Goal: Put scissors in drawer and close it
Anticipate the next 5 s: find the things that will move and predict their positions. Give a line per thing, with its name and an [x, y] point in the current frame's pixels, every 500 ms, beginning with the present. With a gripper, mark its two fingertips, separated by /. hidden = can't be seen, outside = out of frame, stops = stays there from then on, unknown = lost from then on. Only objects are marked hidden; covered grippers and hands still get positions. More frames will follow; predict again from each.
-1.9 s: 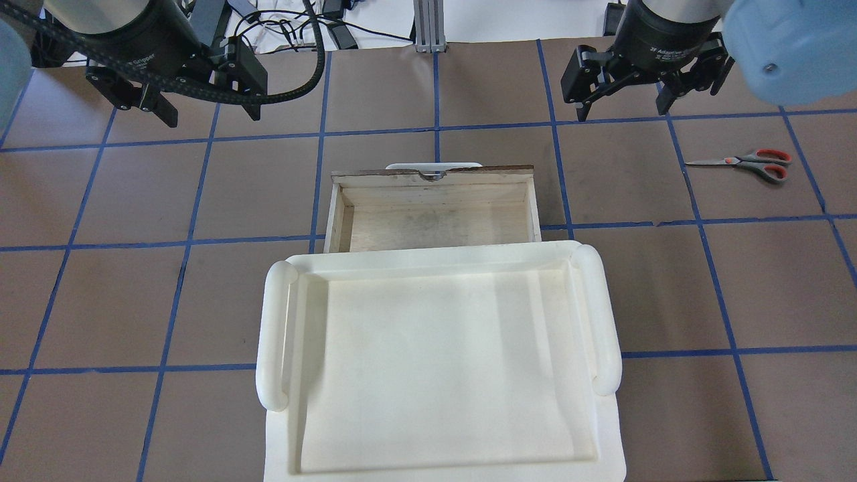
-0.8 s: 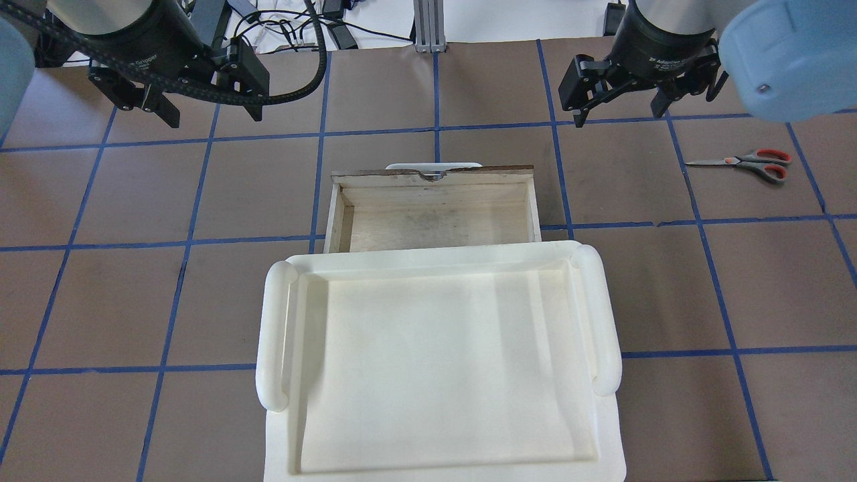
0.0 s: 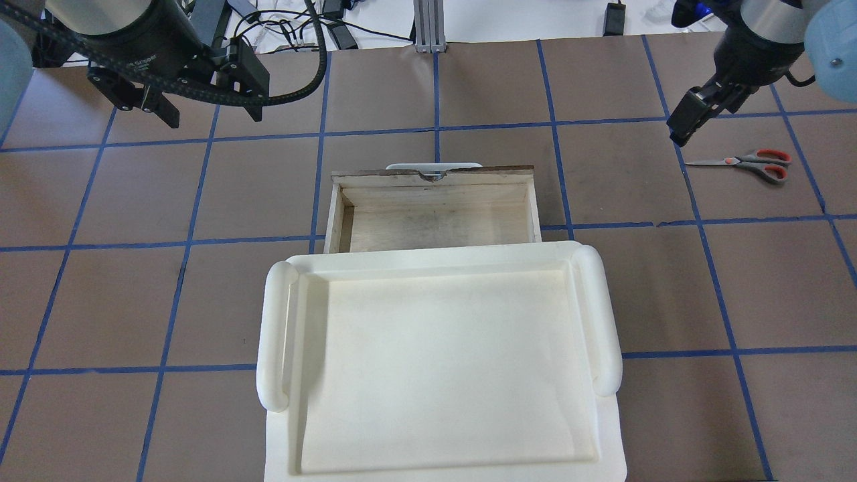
right gripper: [678, 143]/[732, 110] [750, 151]/[777, 113] [784, 158]/[788, 118] [785, 169]/[778, 129] [774, 175]/[765, 137] [760, 176]/[753, 143] [753, 178]/[748, 146] [750, 181]/[745, 148] [752, 183]/[746, 149] [755, 182]/[749, 152] [756, 169]/[751, 143]

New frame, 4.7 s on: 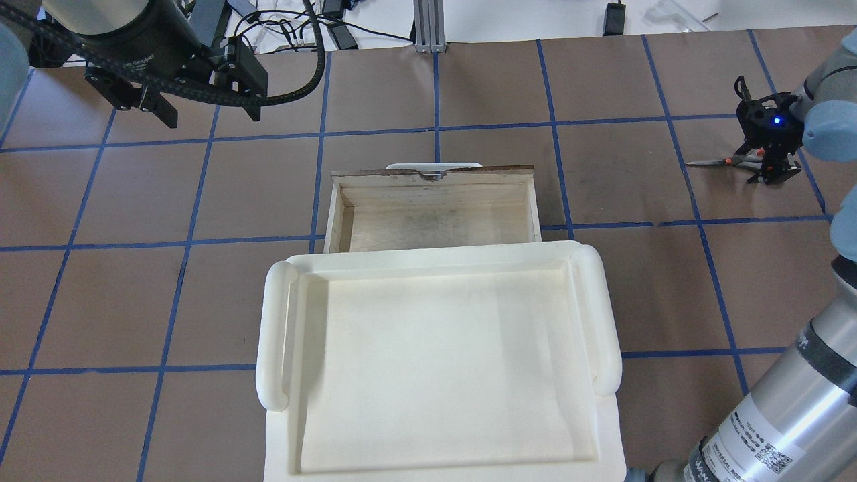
scissors with red and grey handles: [745, 165] [747, 145] [750, 125] [729, 114] [624, 134] [519, 154] [469, 185] [441, 219] [440, 227] [439, 235] [439, 240]
right gripper: [755, 181]/[750, 153] [757, 160]/[752, 136] [758, 138]/[755, 119] [735, 127]/[733, 111] [626, 151]/[625, 134] [518, 174]/[517, 157] [469, 207]/[469, 188] [444, 241]/[444, 221] [442, 245]/[442, 226] [440, 249]/[440, 231] [439, 252]/[439, 234]

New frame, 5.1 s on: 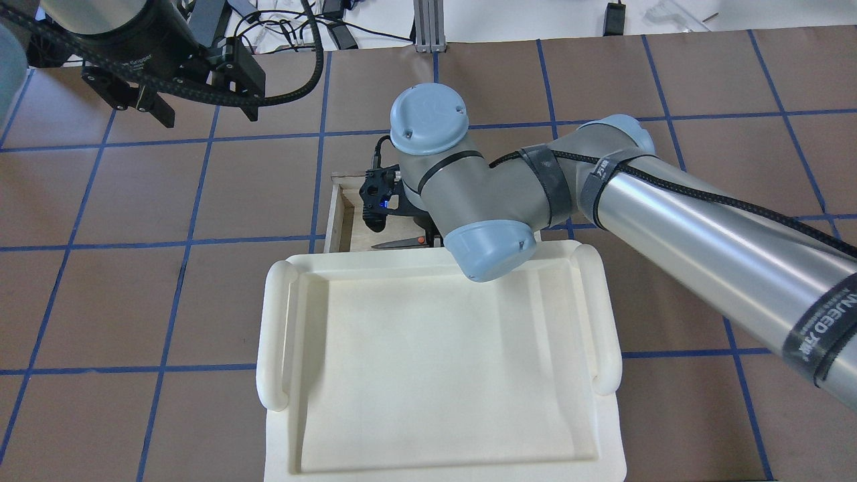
left gripper: [170, 127]/[254, 120] [170, 127]/[254, 120] [169, 127]/[254, 121] [169, 127]/[253, 122] [169, 129]/[254, 122] [173, 130]/[257, 124] [174, 133]/[257, 127] [198, 141]/[277, 135] [251, 145]/[321, 139] [323, 136]/[385, 129] [372, 136]/[428, 129]
right gripper: [438, 253]/[438, 234] [435, 257]/[434, 227] [458, 225]/[458, 188] [492, 188]/[502, 146] [549, 150]/[601, 112] [568, 129]/[643, 111] [577, 125]/[656, 117] [580, 127]/[660, 119] [580, 129]/[660, 120] stops

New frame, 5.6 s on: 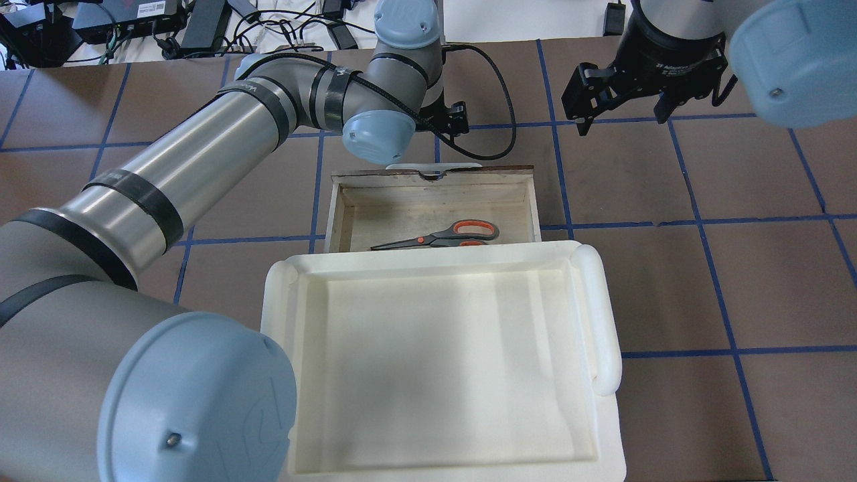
wooden drawer with white handle: [433, 217] [433, 217] [433, 217] [432, 219] [430, 228] [431, 248] [431, 273] hidden hidden hidden hidden
left gripper: [404, 147]/[453, 142] [411, 157]/[456, 153] [417, 166]/[460, 164] [421, 173]/[465, 171] [419, 183]/[465, 180] [415, 201]/[463, 198] [405, 225]/[455, 222] [403, 240]/[453, 238] [401, 255]/[453, 252] [397, 245]/[453, 244] [392, 224]/[453, 225]

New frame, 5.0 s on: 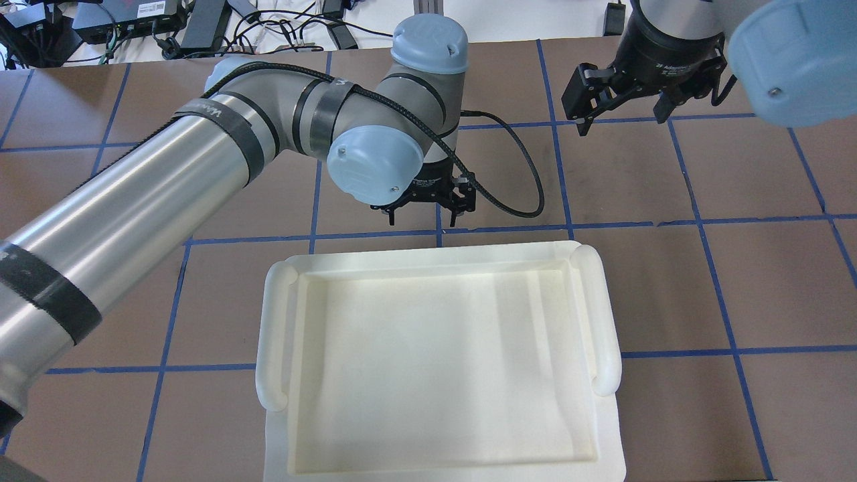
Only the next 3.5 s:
left gripper: [392, 224]/[453, 225] [377, 188]/[447, 190] [353, 193]/[432, 194] [291, 187]/[374, 182] [215, 168]/[300, 160] [194, 135]/[279, 129] [191, 120]/[275, 110] [190, 122]/[273, 114]

